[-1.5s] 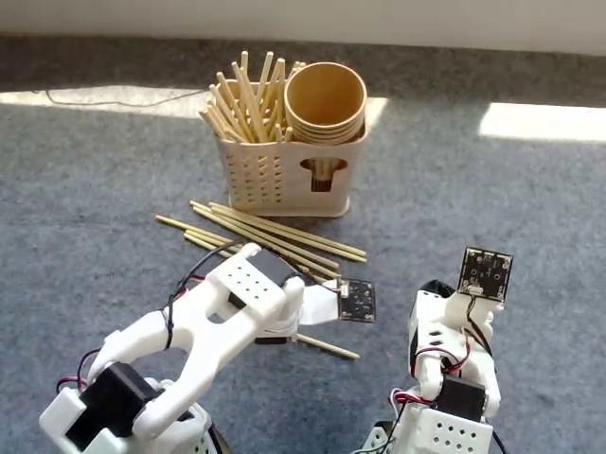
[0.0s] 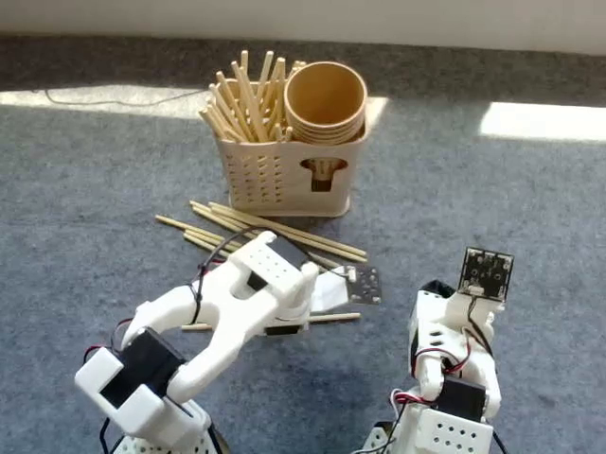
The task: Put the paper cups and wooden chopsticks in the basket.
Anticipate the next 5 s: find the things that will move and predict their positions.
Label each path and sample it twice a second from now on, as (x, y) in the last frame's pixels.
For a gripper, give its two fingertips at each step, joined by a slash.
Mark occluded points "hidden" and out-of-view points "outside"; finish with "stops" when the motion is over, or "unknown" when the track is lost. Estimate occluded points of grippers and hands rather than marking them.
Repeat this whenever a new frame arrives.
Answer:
wooden chopstick: (271, 322) (273, 280) (276, 239) (280, 183) (284, 93) (262, 65) (241, 72) (250, 94) (244, 119) (220, 127) (210, 131)
left gripper: (273, 318)/(274, 324) (273, 276)/(276, 282) (274, 233)/(279, 239) (278, 175)/(285, 180) (283, 76)/(294, 79) (256, 35)/(271, 36) (230, 40)/(244, 40) (242, 68)/(263, 72) (250, 124)/(279, 133) (259, 208)/(282, 226) (264, 264)/(279, 286)

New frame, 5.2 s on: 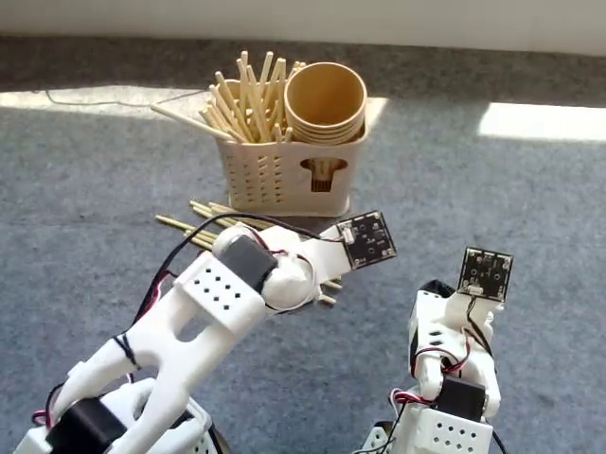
wooden chopstick: (259, 269) (259, 269) (258, 271) (254, 278) (245, 293) (232, 297) (225, 254) (223, 178) (222, 101) (222, 65) (231, 90)
left gripper: (263, 267)/(274, 291) (269, 266)/(275, 291) (277, 267)/(279, 289) (282, 277)/(283, 288) (277, 292)/(277, 299) (272, 292)/(272, 299) (261, 243)/(264, 249) (239, 156)/(248, 159) (217, 68)/(231, 68) (205, 19)/(220, 17) (217, 34)/(235, 34)

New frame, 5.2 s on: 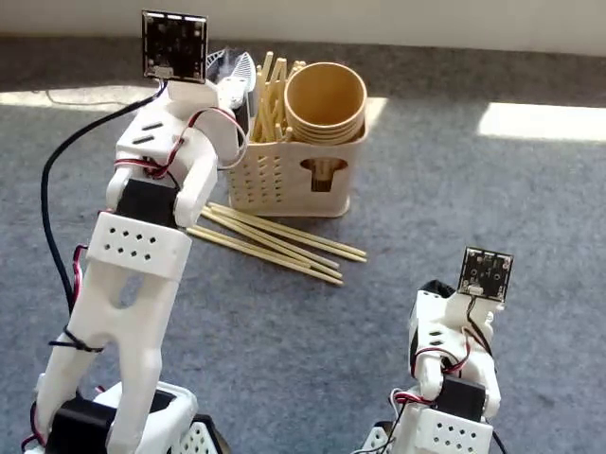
wooden chopstick: hidden hidden (216, 132) (216, 132) (232, 140) stops
wooden chopstick: (237, 109) (243, 123) stops
wooden chopstick: (234, 241) (234, 241) (234, 241) (234, 241) (234, 241) (234, 241) (234, 241) (234, 241) (234, 241) (234, 241) (215, 265)
wooden chopstick: (265, 256) (265, 256) (265, 256) (265, 256) (265, 256) (265, 256) (265, 256) (265, 256) (265, 256) (265, 256) (256, 265)
wooden chopstick: (267, 243) (267, 243) (267, 243) (267, 243) (267, 243) (267, 243) (267, 243) (267, 243) (267, 243) (267, 243) (258, 259)
left gripper: (226, 49)/(247, 52) (185, 47)/(211, 48) (131, 95)/(157, 94) (131, 123)/(161, 123) (189, 132)/(215, 135) (181, 176)/(208, 184) (206, 209)/(225, 224) (238, 240)/(249, 261) (269, 262)/(273, 289) (291, 247)/(296, 278) (294, 254)/(297, 271)

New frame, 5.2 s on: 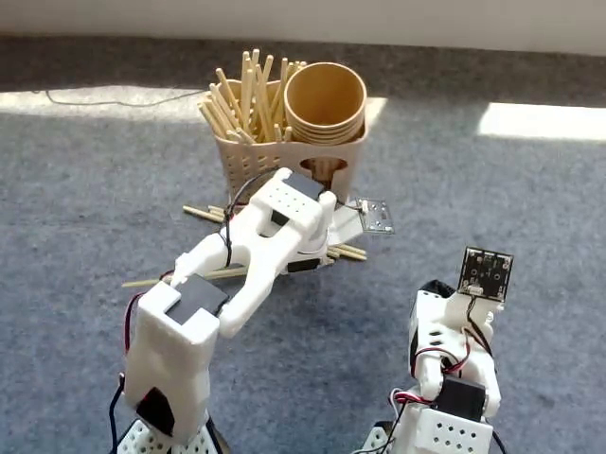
wooden chopstick: (205, 276) (200, 276) (218, 269) (244, 261) (270, 253) hidden (261, 121) (222, 73) (219, 62) (232, 77) (237, 141)
wooden chopstick: (252, 270) (247, 266) (261, 254) (278, 235) (294, 216) hidden (271, 73) (225, 33) (224, 28) (234, 41) (244, 76)
wooden chopstick: (254, 267) (249, 264) (263, 253) (280, 233) (294, 214) hidden (272, 72) (227, 33) (226, 28) (236, 42) (245, 81)
left gripper: (293, 259)/(294, 268) (291, 251)/(293, 260) (294, 238)/(298, 245) (301, 215)/(306, 222) (308, 188)/(315, 194) (305, 118)/(317, 124) (271, 35)/(287, 39) (210, 2)/(229, 3) (216, 0)/(233, 0) (227, 0)/(243, 0) (235, 35)/(251, 36)

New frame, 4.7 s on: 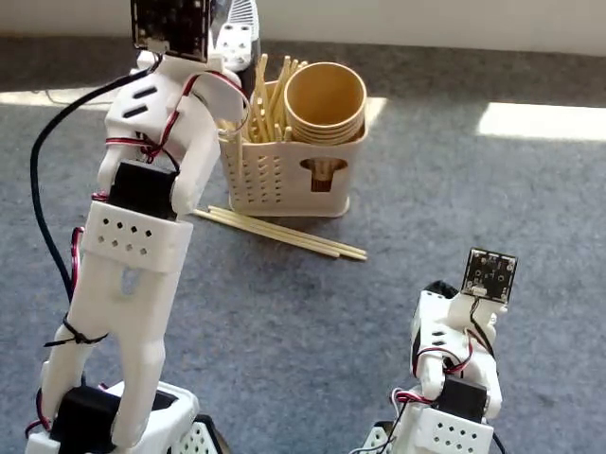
wooden chopstick: (238, 85) (237, 178) (248, 194) (249, 196) (249, 198) (249, 198) (242, 196) (243, 196) (243, 196) (240, 195) (235, 186)
wooden chopstick: (239, 47) (247, 95) (249, 118) stops
wooden chopstick: (241, 49) (248, 102) (247, 123) (247, 128) stops
left gripper: (230, 0)/(246, 0) (239, 58)/(255, 61) (237, 85)/(266, 87) (223, 131)/(254, 136) (210, 178)/(242, 185) (225, 186)/(256, 192) (227, 201)/(247, 207) (213, 203)/(237, 208) (228, 195)/(251, 201) (236, 201)/(248, 204) (231, 193)/(241, 195)

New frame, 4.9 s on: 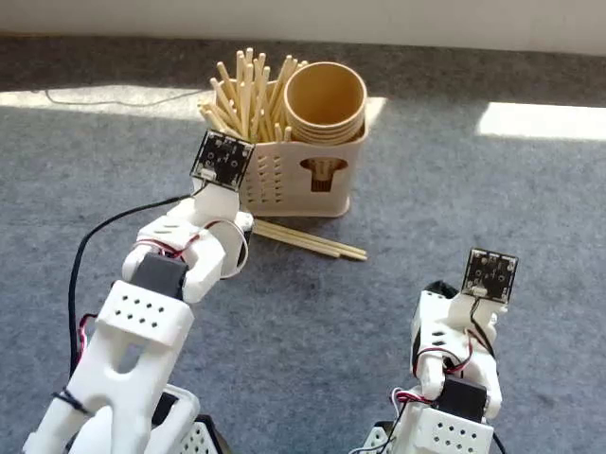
wooden chopstick: (237, 194) (228, 157) (220, 119) (251, 71) (272, 96) (266, 108) (260, 119) (258, 123) stops
left gripper: (233, 201)/(242, 204) (225, 157)/(238, 159) (217, 113)/(233, 114) (241, 59)/(257, 61) (268, 80)/(282, 84) (248, 91)/(270, 96) (228, 102)/(258, 108) (254, 163)/(285, 174) (279, 225)/(306, 241) (287, 234)/(312, 249) (284, 240)/(307, 254)

